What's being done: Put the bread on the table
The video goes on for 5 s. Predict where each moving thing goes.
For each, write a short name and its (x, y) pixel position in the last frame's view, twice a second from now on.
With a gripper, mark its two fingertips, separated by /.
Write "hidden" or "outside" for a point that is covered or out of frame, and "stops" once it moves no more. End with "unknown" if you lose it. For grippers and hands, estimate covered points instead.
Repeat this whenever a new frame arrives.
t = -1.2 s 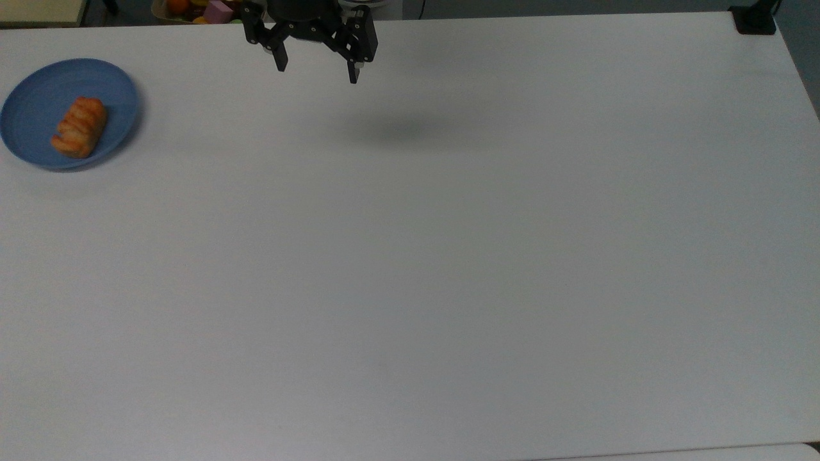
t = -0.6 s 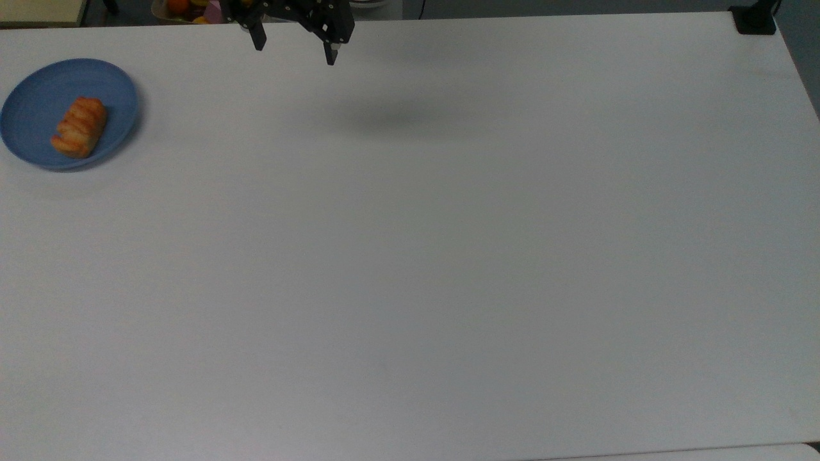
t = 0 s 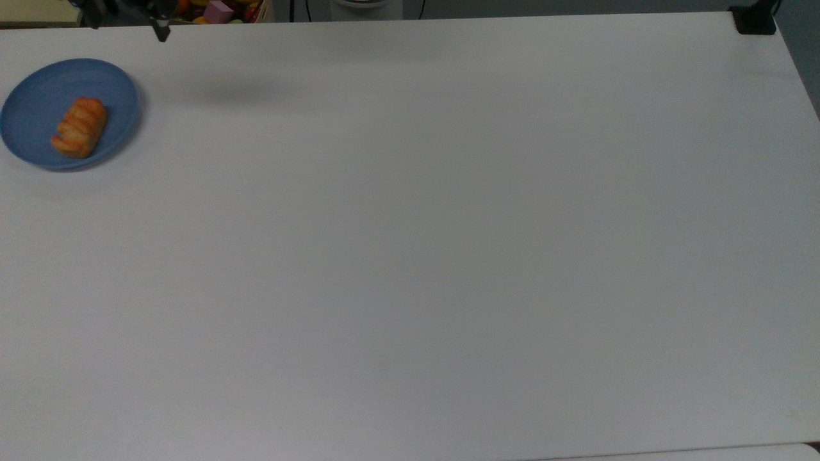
golden bread roll: (79, 127) (79, 127) (79, 127) (79, 127) (79, 128) (69, 120) (61, 106) (139, 139) (277, 178) (351, 214) (374, 256)
gripper: (99, 28)/(161, 40) (17, 53)/(73, 73) (27, 81)/(78, 99) (54, 114)/(102, 130) (70, 124)/(96, 132) (75, 124)/(82, 126) (54, 94)/(61, 95) (126, 133)/(133, 134) (276, 175)/(283, 175) (357, 218)/(363, 218) (373, 249)/(382, 249)

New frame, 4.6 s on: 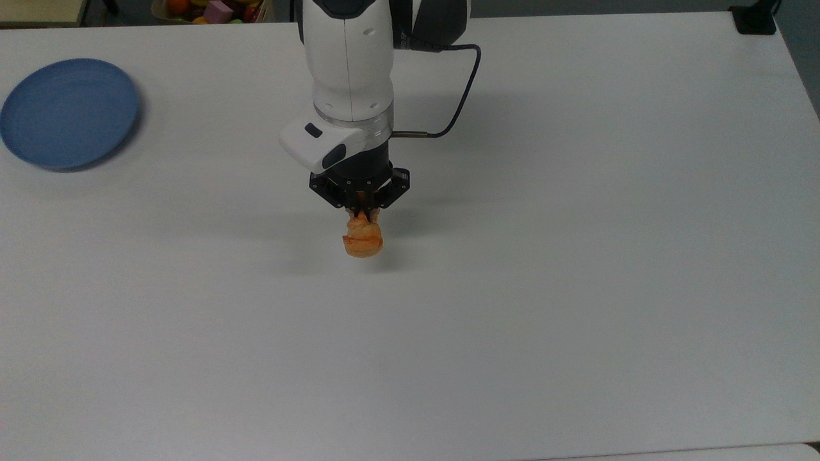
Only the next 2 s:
golden bread roll: (364, 224) (378, 268) (367, 270) stops
gripper: (360, 221)/(366, 221) (372, 262)/(386, 262) (357, 265)/(402, 267) (351, 263)/(408, 266) (292, 175)/(355, 185)

